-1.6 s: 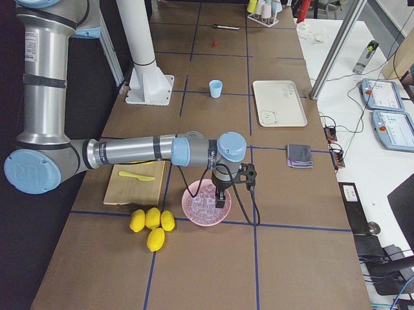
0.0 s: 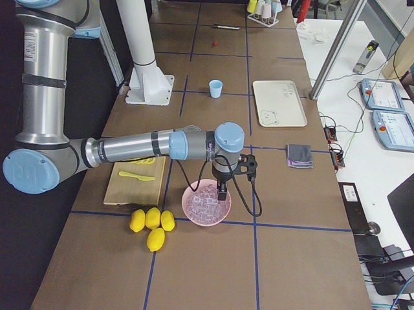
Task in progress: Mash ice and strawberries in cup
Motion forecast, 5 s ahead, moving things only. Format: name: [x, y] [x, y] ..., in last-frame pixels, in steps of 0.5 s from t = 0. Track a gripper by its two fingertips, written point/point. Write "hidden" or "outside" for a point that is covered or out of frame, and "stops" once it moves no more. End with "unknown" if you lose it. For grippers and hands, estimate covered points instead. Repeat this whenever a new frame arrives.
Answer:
clear ice cube: [194, 202] [194, 202] [194, 202] [194, 202] [194, 202] [194, 202] [194, 202] [195, 197] [203, 169] [210, 140] [217, 113]
robot's right gripper: [221, 175]/[221, 196] [214, 175]/[209, 195] [205, 182]/[197, 199] [201, 187]/[193, 203] [201, 190]/[193, 205] [201, 193]/[195, 205] [200, 195]/[196, 204] [201, 194]/[199, 198] [207, 173]/[206, 177] [221, 132]/[219, 136] [225, 94]/[223, 97]

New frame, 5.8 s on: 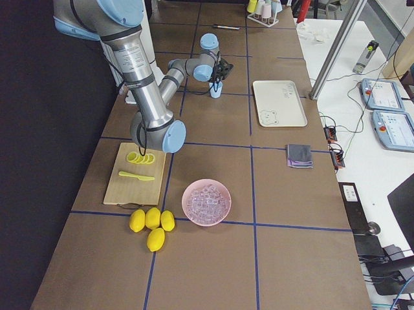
robot's right gripper: [218, 80]/[216, 83] [219, 79]/[217, 81] [222, 75]/[215, 84] [232, 91]/[222, 103] [225, 129]/[218, 145] [214, 171]/[209, 191] [208, 191]/[203, 211] [206, 198]/[201, 215] [204, 203]/[199, 219] stops

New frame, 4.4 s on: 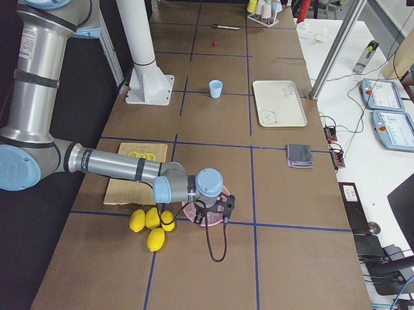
clear ice cube: hidden hidden hidden hidden hidden hidden hidden [206, 216] [205, 202] [206, 170] [211, 120]
robot's right gripper: [204, 204]/[199, 219] [205, 205]/[201, 219] [205, 205]/[200, 219] [204, 205]/[200, 219] [204, 206]/[200, 219] [203, 207]/[200, 217] [205, 208]/[203, 213] [210, 206]/[209, 211] [210, 195]/[208, 200] [221, 146]/[219, 150] [227, 98]/[224, 101]

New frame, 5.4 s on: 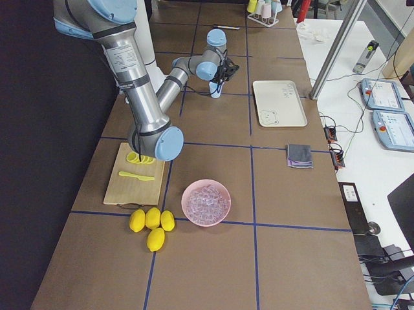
robot's right gripper: [221, 81]/[219, 84] [216, 80]/[213, 83] [216, 81]/[214, 83] [219, 77]/[212, 85] [228, 90]/[218, 98] [226, 120]/[216, 132] [224, 150]/[216, 167] [217, 172]/[214, 192] [215, 184]/[214, 204] [214, 191]/[213, 211] [213, 191]/[211, 211]

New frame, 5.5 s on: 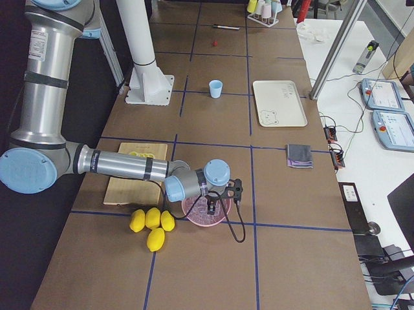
clear ice cube: [211, 214] [210, 210] [210, 207] [209, 204] hidden hidden hidden [213, 80] hidden hidden hidden
robot's left gripper: outside outside outside outside outside outside outside outside outside outside [227, 6]/[226, 12]
robot's right gripper: [212, 191]/[211, 209] [211, 195]/[211, 206] [211, 197]/[211, 202] [213, 182]/[212, 187] [219, 142]/[218, 147] [222, 104]/[220, 108] [218, 81]/[216, 84] [217, 77]/[215, 80] [218, 75]/[214, 82] [223, 74]/[215, 86] [232, 99]/[223, 113]

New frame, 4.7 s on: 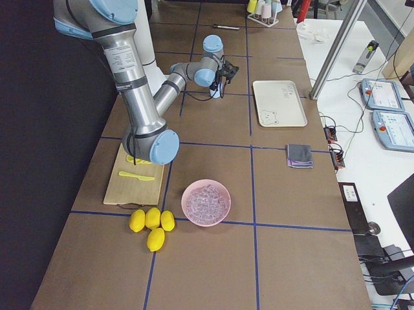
red strawberry: hidden [215, 43] [215, 43] [215, 43] [215, 43] [215, 43] [215, 43] [215, 43] [214, 43] [215, 49] [217, 54]
robot's left gripper: outside/[228, 0] [224, 14]/[224, 19] [217, 29]/[217, 35] [215, 36]/[214, 42] [215, 38]/[215, 45] [215, 39]/[215, 46] [215, 41]/[214, 46] [215, 42]/[214, 46] [214, 43]/[214, 45] [214, 46]/[214, 48] [217, 65]/[218, 66]
robot's right gripper: [227, 81]/[218, 93] [231, 109]/[224, 124] [229, 119]/[222, 135] stops

